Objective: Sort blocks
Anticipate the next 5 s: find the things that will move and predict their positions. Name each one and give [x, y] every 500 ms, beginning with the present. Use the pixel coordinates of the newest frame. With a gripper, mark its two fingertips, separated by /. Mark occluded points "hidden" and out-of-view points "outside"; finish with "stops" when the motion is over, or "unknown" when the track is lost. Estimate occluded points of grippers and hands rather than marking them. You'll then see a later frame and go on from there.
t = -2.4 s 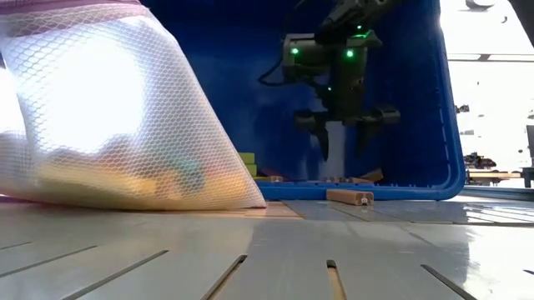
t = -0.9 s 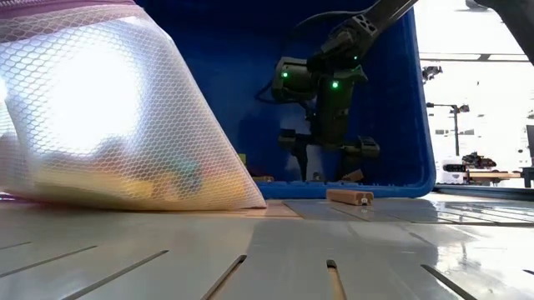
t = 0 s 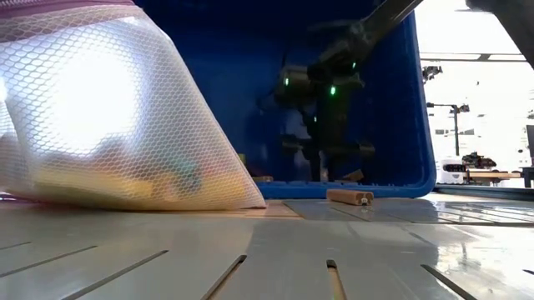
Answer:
light wooden block: [323, 175] [276, 77] [231, 1] hidden hidden hidden [75, 152] [75, 152] [81, 148] [81, 143] [73, 141]
tan wooden block with metal tip: [350, 197] [350, 197] [350, 197] [350, 197] [350, 197] [350, 197] [350, 197] [350, 197] [350, 197] [354, 197] [361, 198]
robot's left gripper: [57, 32]/[57, 32] [64, 36]/[64, 36] [70, 39]/[70, 39] [69, 39]/[69, 39] [64, 37]/[64, 37] [45, 27]/[45, 27] [25, 17]/[25, 17] [23, 15]/[23, 15] [37, 2]/[37, 2] outside outside
robot's right gripper: [314, 194]/[318, 195] [265, 103]/[269, 105] outside/[219, 1] outside outside [73, 23]/[82, 30] [79, 41]/[101, 61] [293, 16]/[308, 23] [325, 146]/[343, 145] [320, 198]/[336, 199] [332, 172]/[348, 173]

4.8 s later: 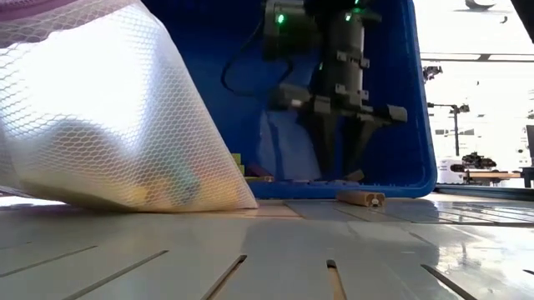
white mesh zipper bag: [103, 112] [102, 112] [102, 112] [101, 112] [101, 110] [125, 100] [115, 102] [115, 102] [115, 102] [115, 105] [116, 107]
light wooden block: [73, 141] [72, 141] [70, 140] [68, 140] [67, 140] [113, 112] [83, 118] [83, 118] [83, 118] [77, 121] [75, 120]
tan wooden block with metal tip: [360, 198] [363, 198] [365, 198] [367, 197] [229, 3] hidden hidden hidden hidden hidden hidden
robot's right gripper: [325, 190]/[341, 191] [344, 152]/[369, 155] [325, 204]/[360, 210] [350, 221]/[362, 222] [217, 42]/[227, 53] [111, 2]/[125, 17] outside [255, 3]/[286, 24] [261, 142]/[291, 148] [240, 168]/[261, 173] [242, 200]/[258, 201]

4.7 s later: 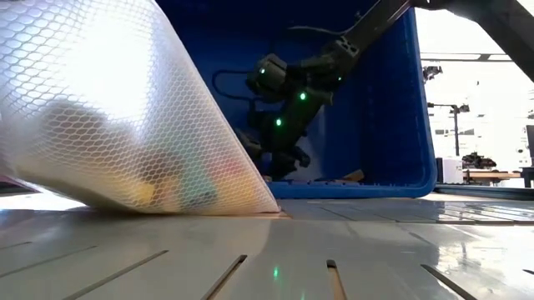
white mesh zipper bag: [115, 107] [117, 107] [123, 108] [143, 113] [156, 110] [163, 102] [170, 93] [149, 100] [137, 106] [136, 110] [135, 115]
light wooden block: [73, 123] [76, 118] [82, 113] [109, 114] hidden hidden hidden hidden hidden hidden hidden
brown wooden block: [258, 179] [258, 179] [235, 106] hidden hidden hidden hidden hidden [171, 82] [155, 90] [140, 98]
robot's left gripper: outside outside [88, 5]/[88, 5] [124, 30]/[124, 30] [128, 13]/[128, 13] outside outside outside outside outside [129, 7]/[129, 6]
robot's right gripper: [238, 187]/[258, 190] [249, 203]/[258, 204] [236, 138]/[242, 140] outside/[196, 6] outside/[159, 2] outside/[159, 13] [146, 4]/[173, 44] [262, 15]/[278, 35] [284, 153]/[299, 157] [292, 197]/[304, 197] [286, 201]/[297, 201]

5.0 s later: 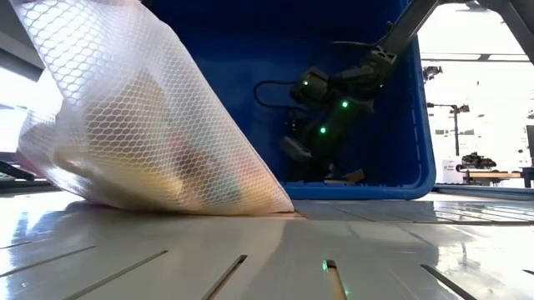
brown wooden block: [140, 98] [140, 98] [140, 98] [128, 108] [120, 117] [127, 120] [156, 111] [163, 108] stops
flat wooden block: [294, 180] [271, 160] [253, 52] [156, 16] hidden hidden hidden hidden hidden hidden hidden
robot's left gripper: [129, 7]/[129, 6] [130, 7]/[130, 6] [132, 8]/[132, 7] [142, 12]/[142, 12] [121, 4]/[121, 4] outside outside outside outside outside outside
robot's right gripper: [286, 201]/[297, 201] [279, 179]/[284, 180] [261, 81]/[265, 88] outside outside outside/[136, 3] [105, 3]/[128, 35] outside/[184, 1] outside outside outside

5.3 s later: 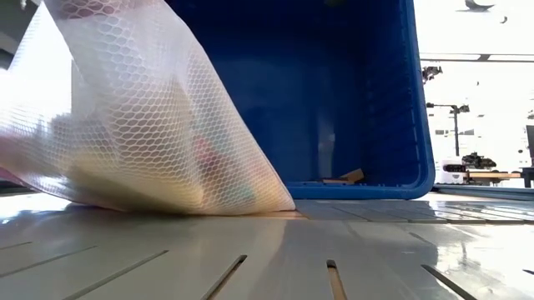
brown wooden block: [161, 107] [160, 107] [157, 109] [154, 110] [149, 112] [149, 112] [149, 112] [149, 112] [149, 112] [148, 118] [149, 118]
robot's left gripper: outside outside outside outside outside outside outside [92, 0]/[92, 0] [94, 2]/[94, 2] outside outside
robot's right gripper: outside/[323, 22] [272, 5]/[303, 33] outside/[282, 5] [213, 87]/[245, 102] [210, 136]/[232, 139] [240, 165]/[258, 164] [256, 201]/[272, 198] [252, 203]/[260, 202] [258, 128]/[265, 128] outside [117, 26]/[136, 44]

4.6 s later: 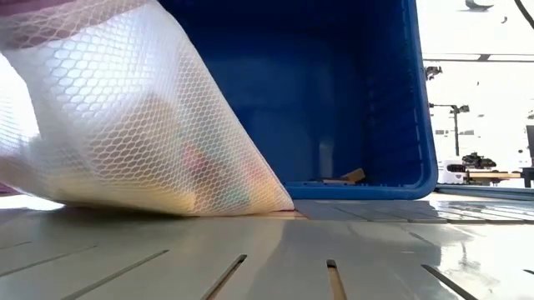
brown wooden block: [148, 119] [150, 118] [152, 117] [148, 120] [140, 128] stops
small dark wooden block: [320, 179] [320, 179] [320, 179] [320, 179] [319, 179] [314, 179] [311, 179] [307, 179] [304, 180] [303, 180] [302, 175]
robot's right gripper: outside [119, 34]/[143, 56] [191, 14]/[221, 42] [302, 118]/[319, 114] [304, 161]/[315, 155] [302, 186]/[314, 179] [302, 199]/[314, 193] [292, 172]/[307, 168] [290, 198]/[309, 194] [290, 200]/[301, 198] [296, 186]/[305, 184]

